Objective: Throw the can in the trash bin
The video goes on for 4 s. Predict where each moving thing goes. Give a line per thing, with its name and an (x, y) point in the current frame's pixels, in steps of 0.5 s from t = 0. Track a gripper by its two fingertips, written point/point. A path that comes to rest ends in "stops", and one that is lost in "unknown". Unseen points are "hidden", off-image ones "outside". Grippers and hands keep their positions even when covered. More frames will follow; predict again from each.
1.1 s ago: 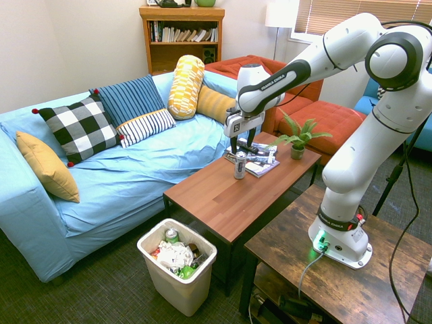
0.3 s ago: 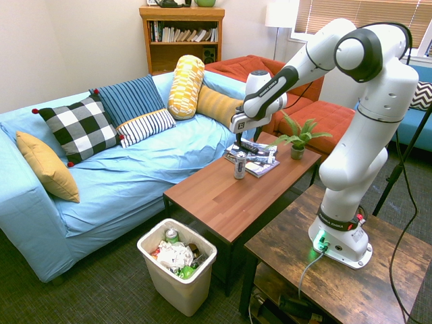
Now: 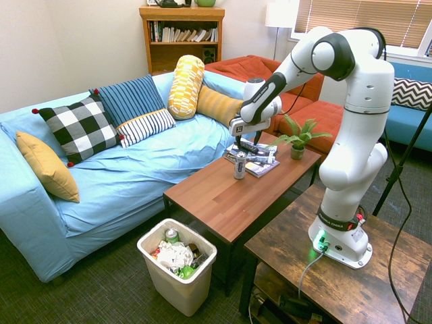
silver can: (240, 165) (240, 165) (240, 165) (240, 165) (239, 165) (228, 163) (204, 164) (194, 191) (184, 218)
robot gripper: (239, 149)/(254, 145) (237, 155)/(253, 151) (235, 161)/(251, 157) (234, 163)/(249, 159) (234, 162)/(246, 159) (224, 158)/(235, 154) (200, 160)/(210, 155) (189, 188)/(199, 182) (179, 216)/(189, 209)

